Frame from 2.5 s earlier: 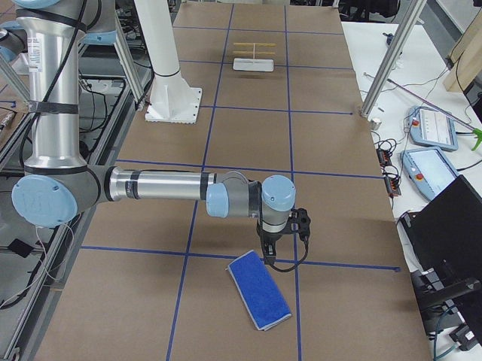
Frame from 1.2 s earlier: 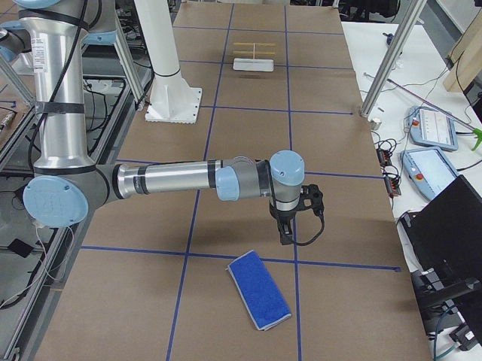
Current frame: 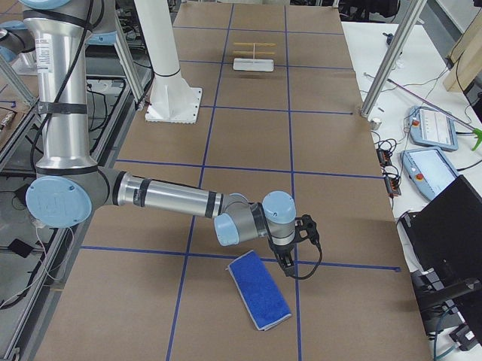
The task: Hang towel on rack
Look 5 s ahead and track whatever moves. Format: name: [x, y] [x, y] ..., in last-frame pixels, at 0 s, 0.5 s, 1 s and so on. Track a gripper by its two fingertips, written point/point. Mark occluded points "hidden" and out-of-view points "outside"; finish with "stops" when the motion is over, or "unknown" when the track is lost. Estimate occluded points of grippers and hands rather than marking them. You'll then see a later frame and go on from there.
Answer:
robot's right gripper: [279, 245]/[288, 269] [270, 265]/[279, 289] [267, 266]/[275, 290] [266, 264]/[274, 285] [265, 271]/[270, 283] [266, 275]/[268, 282] [267, 278]/[267, 279] [273, 273]/[273, 273] [276, 266]/[277, 276] [274, 260]/[275, 279] [265, 241]/[266, 258]

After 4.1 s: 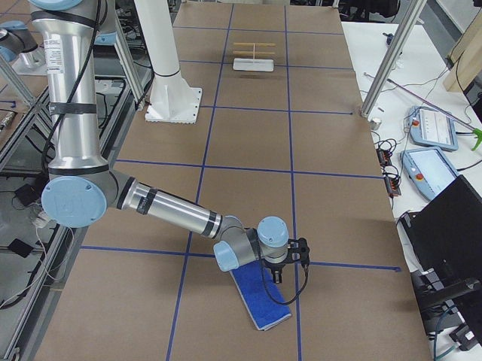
blue towel: [259, 290] [259, 290] [259, 290] [259, 290] [259, 291] [259, 291] [259, 292] [260, 293] [260, 292] [262, 282] [277, 250]
robot's right gripper: [276, 264]/[277, 278] [274, 257]/[275, 275] [261, 240]/[262, 257] [250, 246]/[252, 262] [255, 245]/[257, 256] [253, 246]/[255, 259] [251, 250]/[253, 262] [252, 251]/[253, 260] [253, 254]/[253, 255] [261, 240]/[261, 240] [290, 204]/[290, 204]

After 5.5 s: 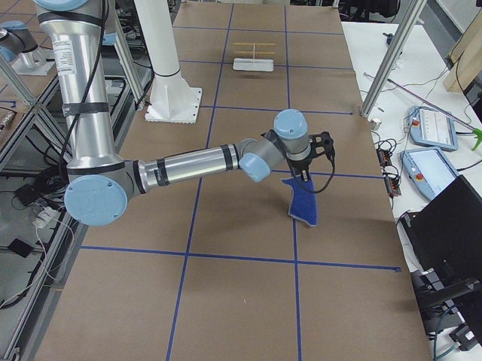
blue towel: [303, 200] [306, 153] [301, 125] [296, 100] [292, 84] [287, 79] [282, 75] [281, 73] [281, 72] [282, 70] [283, 64]
robot's left gripper: outside outside [299, 18]/[306, 14] [292, 43]/[303, 38] [281, 57]/[293, 52] [277, 62]/[290, 56] [277, 62]/[290, 56] [278, 62]/[290, 56] [282, 62]/[285, 60] [284, 59]/[285, 59] [285, 53]/[285, 53]
robot's right gripper: [309, 155]/[309, 155] [309, 113]/[310, 114] [300, 83]/[301, 83] [296, 70]/[296, 70] [294, 58]/[294, 59] [290, 53]/[290, 53] [284, 48]/[284, 49] [280, 46]/[280, 46] [280, 46]/[280, 46] [279, 45]/[279, 49] [274, 39]/[274, 59]

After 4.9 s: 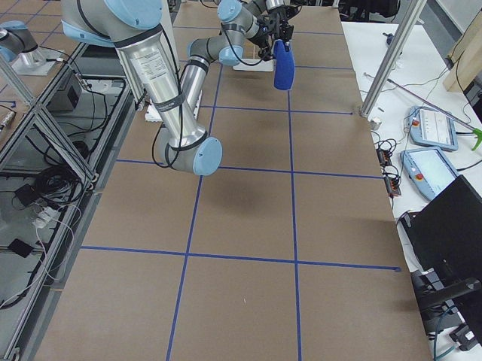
blue towel: [284, 65] [278, 58] [272, 51] [269, 48] [269, 48] [269, 48] [269, 49] [269, 53] stops
robot's left gripper: [285, 55]/[286, 55] [282, 43]/[282, 43] [273, 42]/[273, 42] [267, 43]/[267, 43] [265, 43]/[264, 43] [267, 40]/[267, 40] [268, 40]/[268, 41] [275, 27]/[273, 31] [282, 6]/[278, 12] outside outside
robot's right gripper: [274, 38]/[274, 57] [280, 62]/[280, 79] [290, 96]/[293, 111] [297, 126]/[304, 143] [299, 147]/[308, 164] [299, 149]/[308, 166] [297, 151]/[305, 168] [301, 164]/[310, 183] [302, 195]/[311, 217] [269, 237]/[272, 262] [265, 235]/[267, 261]

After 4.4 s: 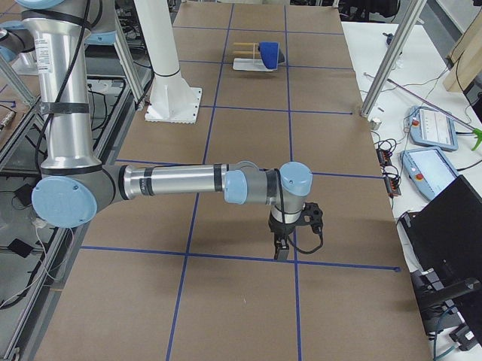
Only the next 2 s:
robot's left gripper: outside/[275, 1] outside stops
robot's right gripper: [276, 230]/[280, 255] [264, 238]/[265, 264] [266, 229]/[269, 254] stops

